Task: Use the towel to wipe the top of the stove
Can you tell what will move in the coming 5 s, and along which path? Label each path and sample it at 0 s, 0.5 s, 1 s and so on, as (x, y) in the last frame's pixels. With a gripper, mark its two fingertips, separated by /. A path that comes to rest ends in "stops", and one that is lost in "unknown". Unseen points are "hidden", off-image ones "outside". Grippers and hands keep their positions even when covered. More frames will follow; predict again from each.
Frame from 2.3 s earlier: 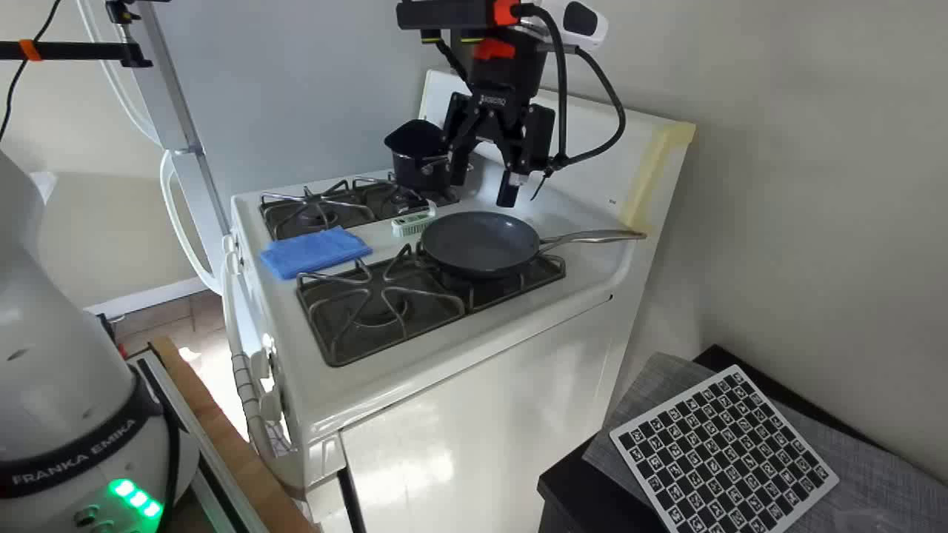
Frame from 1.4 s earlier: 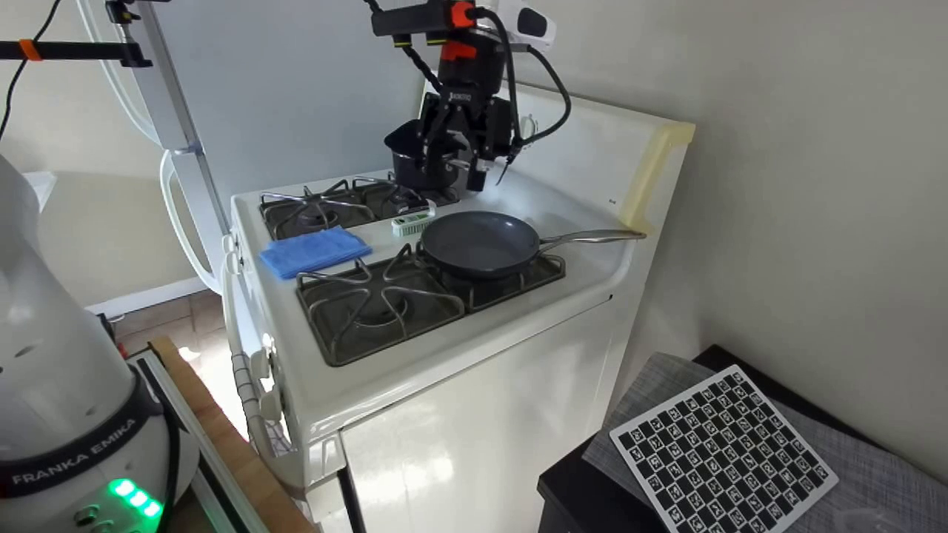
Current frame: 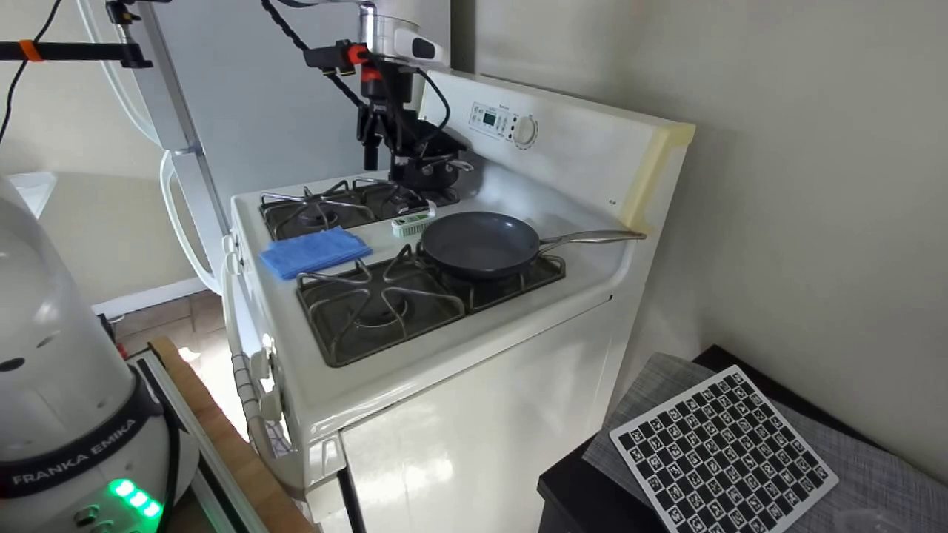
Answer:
blue towel: (315, 252) (315, 252) (315, 252) (315, 252) (315, 252) (315, 252) (315, 245) (314, 236) (313, 227) (337, 201) (361, 176)
gripper: (398, 180)/(373, 172) (355, 188)/(329, 181) (357, 217)/(331, 208) (355, 223)/(329, 213) (344, 241)/(319, 229) (340, 255)/(317, 241) (338, 254)/(321, 243) (332, 251)/(330, 249) (328, 233)/(328, 233) (343, 197)/(343, 197) (354, 195)/(353, 195)

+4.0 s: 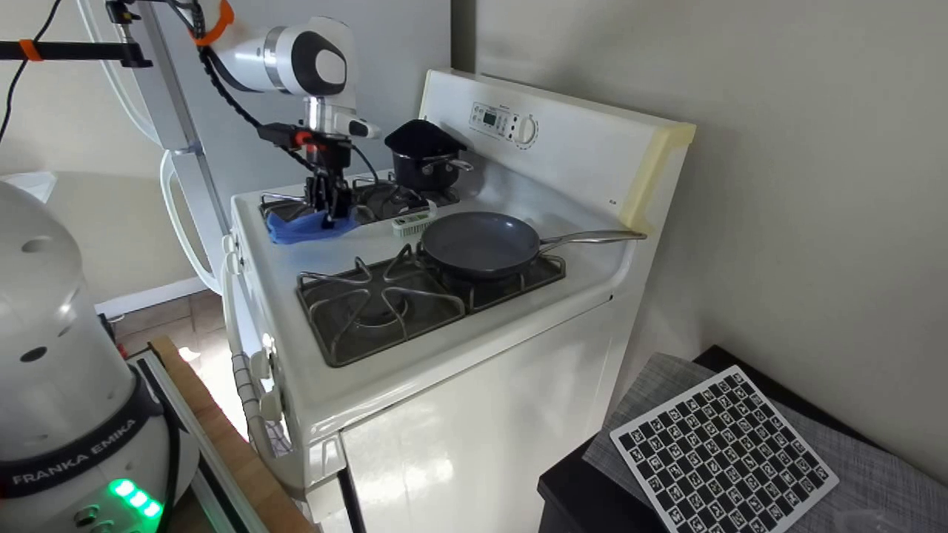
blue towel: (313, 227) (337, 201) (361, 176) (391, 144) (436, 99) (451, 87) (485, 82) (524, 77) (564, 72) (583, 75) (590, 81)
gripper: (328, 233)/(328, 233) (343, 197)/(343, 197) (354, 195)/(353, 195) (407, 147)/(406, 147) (454, 97)/(454, 97) (471, 83)/(470, 84) (493, 75)/(492, 75) (546, 69)/(546, 69) (581, 68)/(580, 69) (601, 71)/(600, 72) (606, 77)/(605, 77)

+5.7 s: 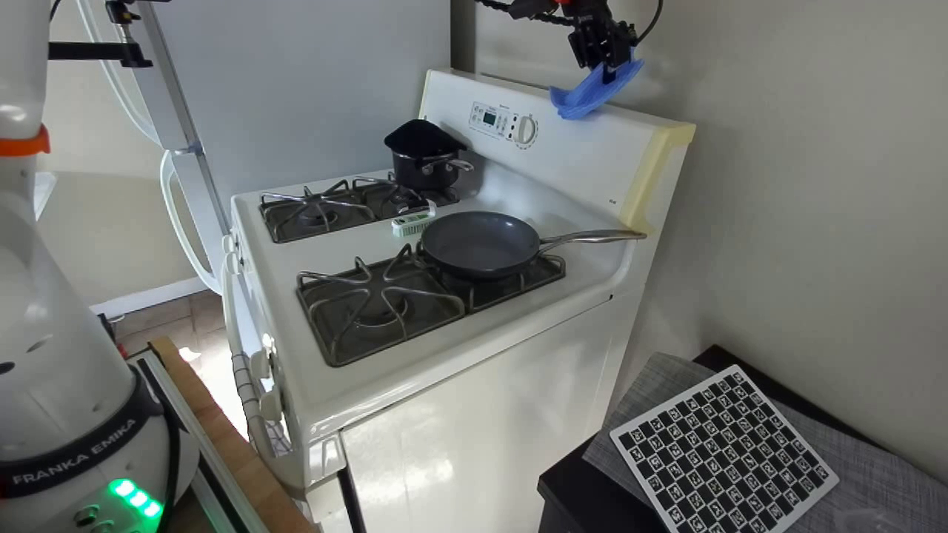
blue towel: (595, 90) (601, 97) (609, 98) (612, 98) (615, 101) (615, 108) (615, 110) (615, 111) (610, 111) (599, 109) (583, 105)
gripper: (611, 86)/(610, 86) (616, 92)/(616, 92) (627, 91)/(627, 91) (628, 96)/(627, 96) (631, 96)/(623, 96) (639, 92)/(614, 90) (632, 95)/(621, 95) (628, 102)/(628, 102) (623, 109)/(623, 109) (612, 107)/(612, 107) (593, 103)/(593, 103)

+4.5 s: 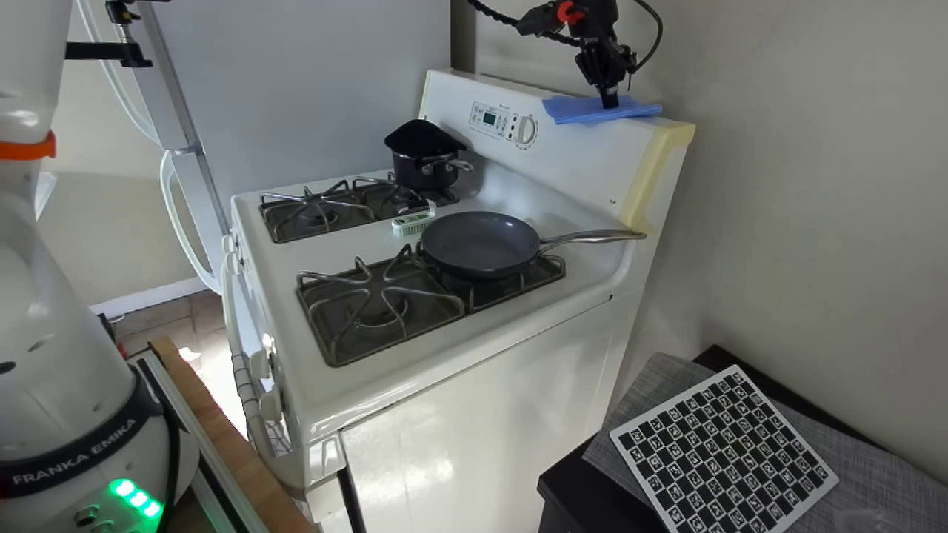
blue towel: (600, 110) (584, 105) (569, 101) (556, 97) (547, 95) (549, 97) (576, 105) (596, 123) (599, 128) (584, 121) (573, 108)
gripper: (613, 108)/(613, 108) (595, 104)/(595, 104) (576, 99)/(576, 99) (563, 96)/(563, 96) (554, 94)/(554, 94) (561, 95)/(561, 95) (591, 103)/(591, 103) (612, 112)/(612, 112) (618, 115)/(618, 115) (598, 110)/(598, 110) (584, 103)/(584, 103)

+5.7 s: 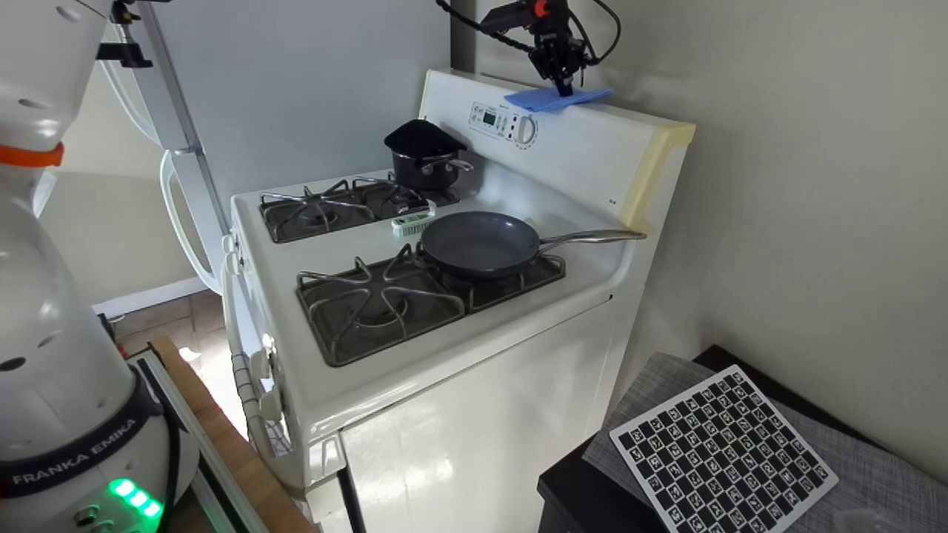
blue towel: (557, 99) (547, 96) (553, 97) (567, 101) (580, 107) (592, 113) (600, 116) (603, 116) (604, 115) stops
gripper: (567, 97)/(567, 97) (557, 94)/(557, 94) (564, 95)/(564, 95) (582, 100)/(582, 100) (598, 105)/(598, 105) (612, 109)/(612, 109) (615, 110)/(615, 110) (618, 110)/(618, 110) (619, 110)/(619, 110) (633, 111)/(614, 112) (634, 115)/(613, 116)

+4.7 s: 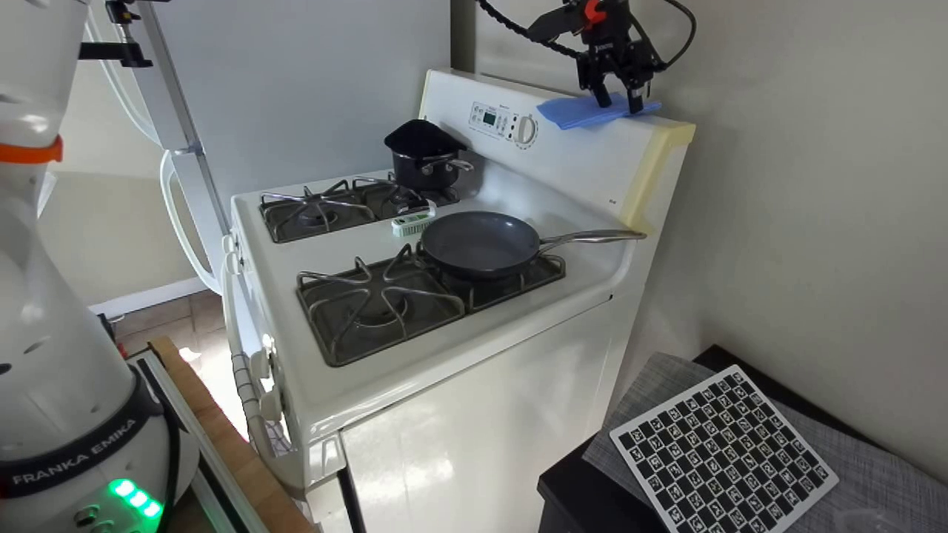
blue towel: (597, 111) (601, 107) (578, 101) (494, 107) (409, 133) (388, 148) (372, 171) (356, 197) (347, 216) (347, 221) (353, 239)
gripper: (637, 112)/(608, 113) (632, 114)/(622, 115) (604, 109)/(604, 109) (512, 100)/(512, 100) (425, 127)/(425, 127) (403, 146)/(403, 146) (374, 160)/(374, 160) (366, 190)/(366, 190) (365, 208)/(365, 208) (365, 214)/(365, 214) (370, 219)/(355, 215)

